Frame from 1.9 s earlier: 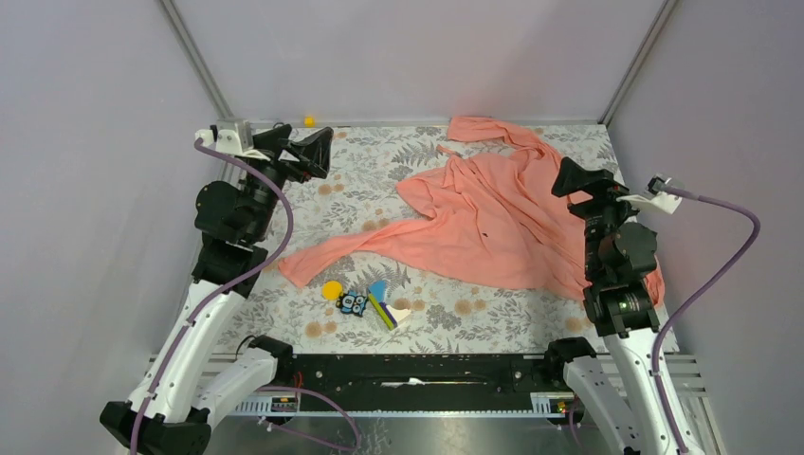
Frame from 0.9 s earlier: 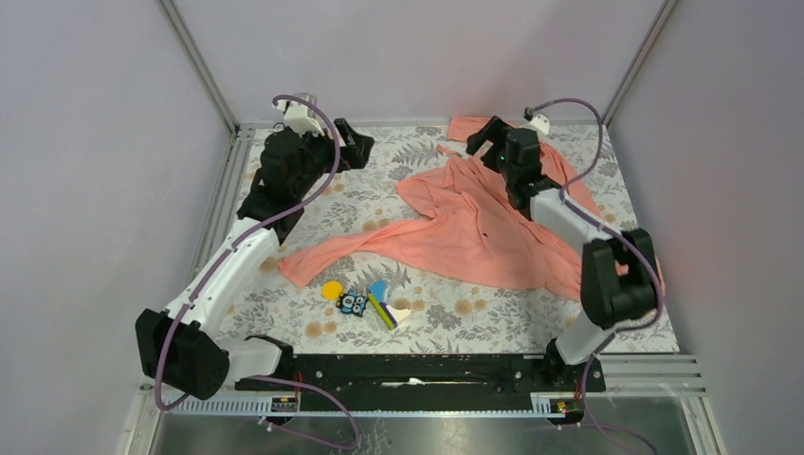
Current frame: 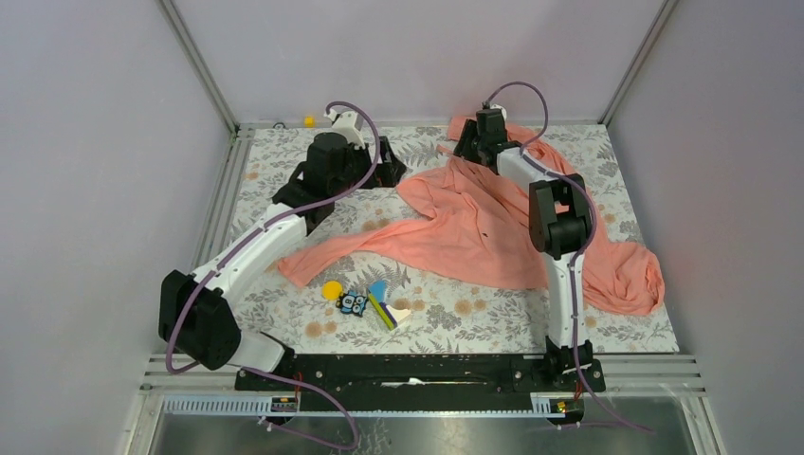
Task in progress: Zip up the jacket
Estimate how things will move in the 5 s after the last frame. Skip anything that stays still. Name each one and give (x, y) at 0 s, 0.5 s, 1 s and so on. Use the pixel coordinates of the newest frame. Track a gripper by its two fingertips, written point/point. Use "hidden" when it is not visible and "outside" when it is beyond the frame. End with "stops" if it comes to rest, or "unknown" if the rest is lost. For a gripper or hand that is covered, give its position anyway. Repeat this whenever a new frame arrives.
robot's left gripper: (373, 168)/(405, 167) (380, 168)/(413, 170) (380, 169)/(413, 172) (379, 168)/(413, 169) (380, 154)/(402, 142) (402, 167)/(408, 162) (416, 171)/(418, 165) (422, 172)/(423, 168) (423, 174)/(423, 169) (424, 166)/(424, 166) (423, 174)/(423, 174)
robot's right gripper: (456, 151)/(470, 155) (460, 156)/(468, 159) (459, 162)/(467, 165) (457, 158)/(457, 158) (446, 161)/(446, 161) (431, 168)/(431, 168) (430, 168)/(430, 168) (430, 169)/(430, 169) (430, 169)/(430, 169) (430, 168)/(430, 168) (449, 157)/(463, 157)

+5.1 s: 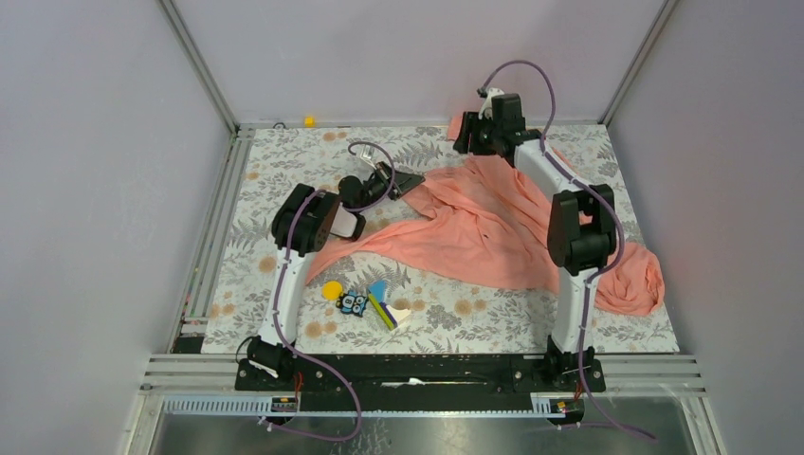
robot's left gripper: (423, 177)/(423, 177) (425, 180)/(425, 180) (428, 182)/(428, 182) (429, 181)/(429, 181) (429, 181)/(429, 181) (435, 179)/(435, 179) (441, 174)/(441, 174) (447, 180)/(447, 180) stops
robot's right gripper: (454, 148)/(470, 148) (464, 158)/(482, 156) (466, 166)/(484, 163) (468, 161)/(481, 160) (470, 157)/(470, 157) (470, 156)/(470, 156) (468, 156)/(468, 156) (471, 161)/(471, 161) (464, 170)/(464, 170) stops

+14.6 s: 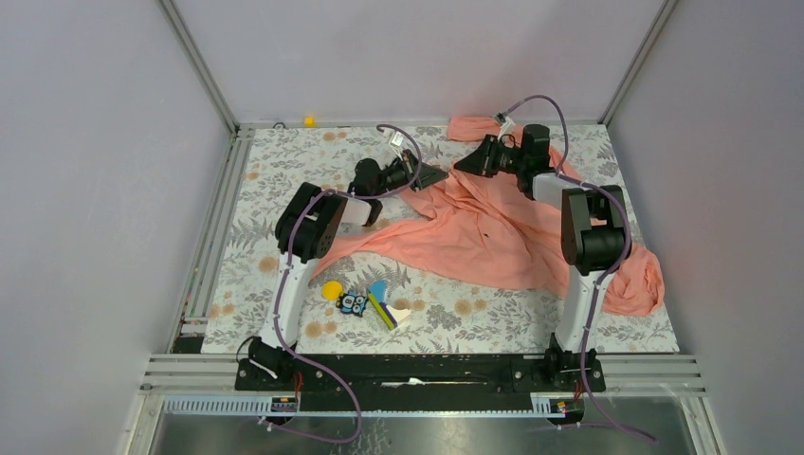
robot's left gripper: (448, 174)/(448, 174) (448, 177)/(448, 177) (448, 179)/(448, 179) (448, 179)/(448, 179) (448, 179)/(448, 179) (448, 179)/(448, 179) (449, 175)/(449, 175) (453, 177)/(453, 177) (451, 177)/(451, 177) (445, 188)/(446, 190) (423, 166)/(429, 172)
robot's right gripper: (454, 166)/(456, 166) (459, 166)/(473, 161) (457, 166)/(466, 161) (454, 171)/(459, 167) (453, 171)/(454, 170) (451, 168)/(451, 168) (447, 160)/(447, 160) stops

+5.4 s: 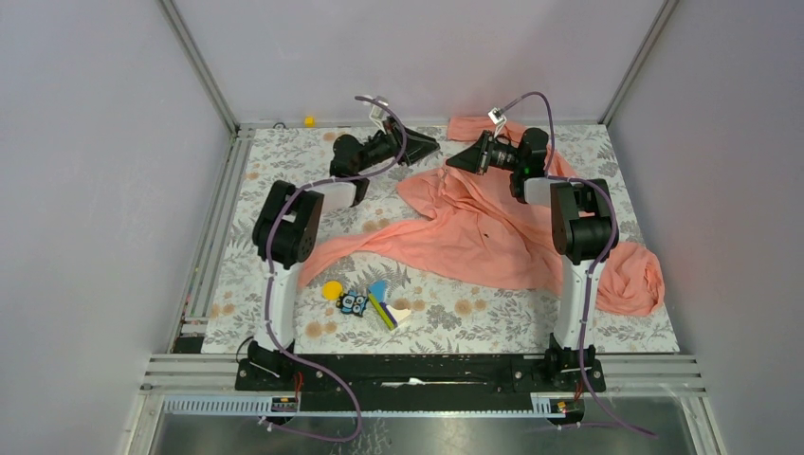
robot's left gripper: (435, 140)/(438, 144) (440, 164)/(441, 167) (445, 164)/(445, 166) (443, 161)/(444, 164) (446, 162)/(446, 164) (446, 163)/(447, 163) (448, 167)/(448, 168) (447, 167)/(447, 167) (442, 173)/(442, 173) stops
robot's right gripper: (446, 162)/(446, 162) (446, 163)/(446, 163) (446, 164)/(446, 164) (446, 164)/(446, 164) (446, 164)/(446, 164) (447, 163)/(447, 163) (447, 163)/(447, 163) (447, 163)/(447, 163) (460, 152)/(473, 153) (447, 187)/(460, 189) (439, 194)/(449, 195)

